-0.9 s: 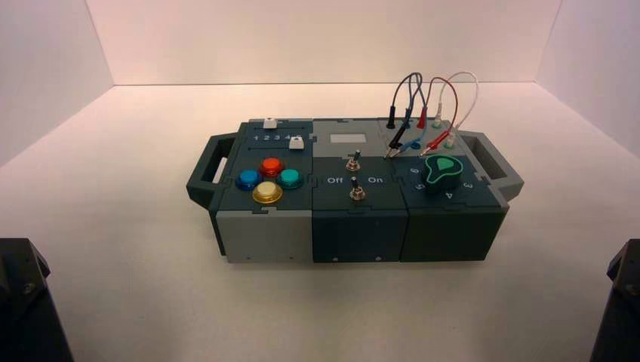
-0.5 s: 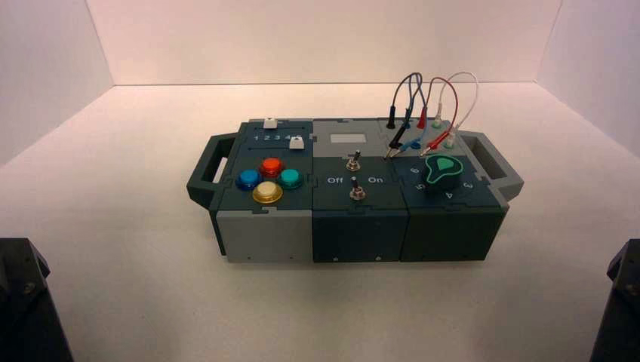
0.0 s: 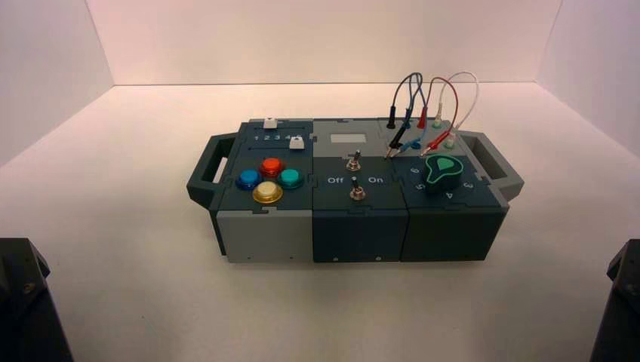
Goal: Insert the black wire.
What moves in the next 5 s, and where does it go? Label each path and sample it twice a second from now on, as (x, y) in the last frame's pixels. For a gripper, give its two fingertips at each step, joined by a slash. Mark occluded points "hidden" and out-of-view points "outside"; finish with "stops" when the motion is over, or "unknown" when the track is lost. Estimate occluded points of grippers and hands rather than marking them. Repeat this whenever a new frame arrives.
black wire plug: (397, 139) (397, 139) (397, 139) (397, 139) (397, 139) (397, 139) (397, 139) (398, 138) (401, 133) (403, 121) (405, 123)
robot's left gripper: outside outside outside (277, 11)/(277, 11) (277, 29)/(277, 29) (274, 44)/(274, 44) (274, 46)/(274, 46) (274, 47)/(274, 47) (272, 52)/(272, 52) (276, 52)/(276, 52) (285, 64)/(285, 64)
robot's right gripper: outside outside outside outside/(500, 32) (410, 54)/(488, 81) (384, 93)/(460, 112) (377, 104)/(448, 120) (381, 129)/(411, 134) (400, 120)/(409, 120) (402, 110)/(410, 109) (404, 116)/(412, 115)

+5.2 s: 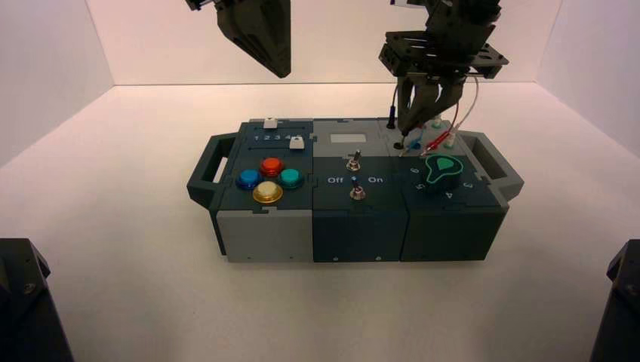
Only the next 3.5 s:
black wire plug: (406, 127) (405, 126) (403, 128) (401, 129) (400, 130) (399, 133) (397, 137) (398, 140)
robot's right gripper: (404, 120)/(412, 119) (403, 120)/(410, 119) (400, 124)/(408, 123) (398, 128)/(406, 127) (393, 132)/(401, 132) (394, 135)/(402, 135) (392, 146)/(400, 145) (372, 147)/(417, 141)

